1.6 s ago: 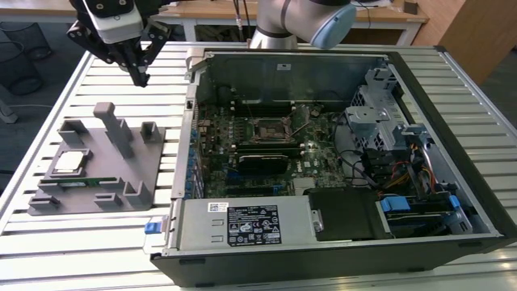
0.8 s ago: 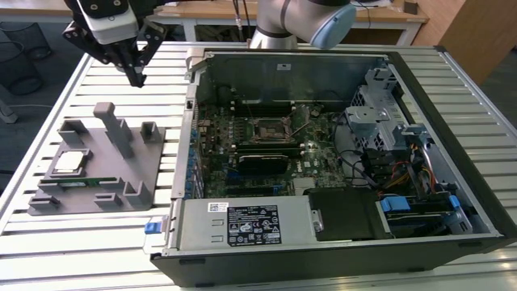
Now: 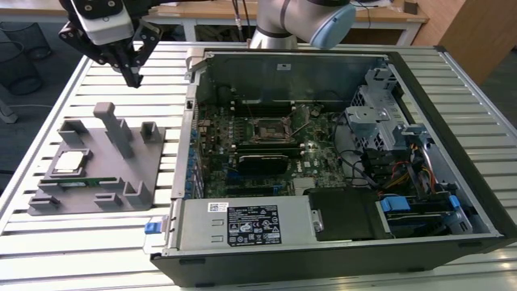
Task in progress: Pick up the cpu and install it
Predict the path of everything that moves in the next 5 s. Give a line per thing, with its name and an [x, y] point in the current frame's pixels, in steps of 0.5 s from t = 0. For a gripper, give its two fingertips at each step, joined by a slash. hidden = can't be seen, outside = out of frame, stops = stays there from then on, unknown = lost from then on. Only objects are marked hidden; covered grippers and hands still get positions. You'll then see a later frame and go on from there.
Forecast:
gripper: [140, 92]/[140, 92] [138, 93]/[138, 93] [136, 93]/[136, 93] [134, 93]/[134, 93] [133, 93]/[132, 93] [131, 94]/[130, 94] [129, 94]/[129, 94] [127, 94]/[127, 94] [126, 94]/[125, 94] stops

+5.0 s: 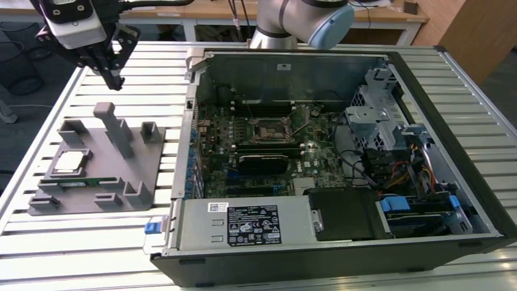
gripper: [122, 95]/[122, 95] [120, 95]/[120, 95] [118, 95]/[118, 95] [116, 96]/[116, 96] [114, 96]/[114, 96] [112, 96]/[112, 96] [111, 96]/[110, 96] [109, 97]/[108, 97] [107, 97]/[107, 97] stops

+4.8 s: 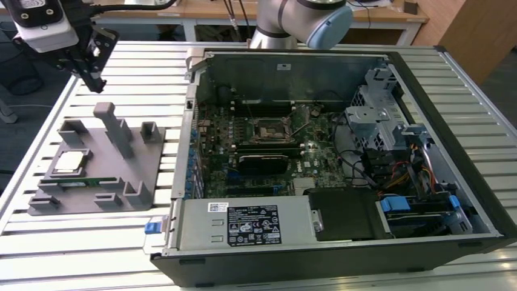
gripper: [104, 97]/[104, 97] [103, 98]/[102, 98] [101, 98]/[100, 98] [98, 98]/[98, 98] [95, 98]/[95, 98] [92, 99]/[92, 99] [89, 99]/[89, 99] [86, 100]/[86, 100] [84, 100]/[83, 100] [81, 100]/[80, 100] [78, 101]/[78, 101]

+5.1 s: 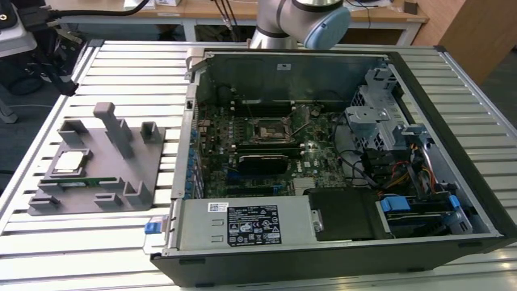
gripper: [78, 101]/[77, 101] [75, 101]/[75, 101] [73, 101]/[72, 101] [70, 102]/[70, 102] [67, 102]/[67, 102] [65, 102]/[65, 102] [63, 103]/[62, 103] [60, 103]/[60, 103] [59, 103]/[58, 103] [56, 104]/[56, 104] [54, 104]/[54, 104]

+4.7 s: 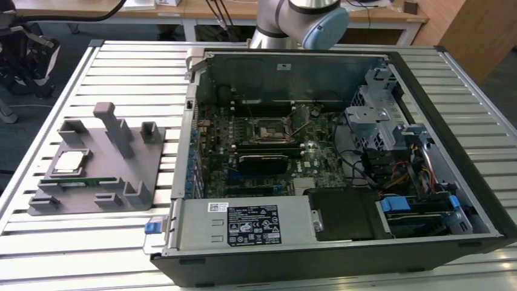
gripper: [56, 104]/[55, 104] [53, 104]/[53, 104] [50, 105]/[50, 105] [48, 105]/[48, 105] [45, 105]/[45, 105] [43, 106]/[42, 106] [40, 106]/[40, 106] [38, 106]/[38, 106] [36, 107]/[36, 107] stops

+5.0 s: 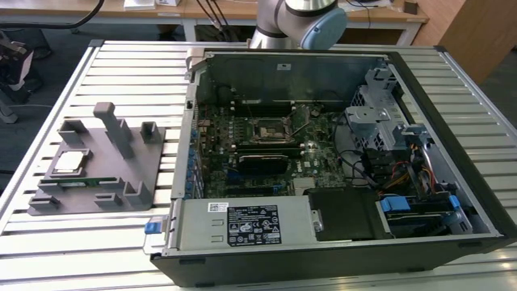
gripper: [33, 108]/[33, 108] [32, 109]/[32, 109] [31, 110]/[31, 110] [30, 110]/[30, 110] [29, 111]/[29, 111] [29, 113]/[29, 113] [31, 119]/[31, 119] [42, 122]/[41, 122] [45, 125]/[44, 125] stops

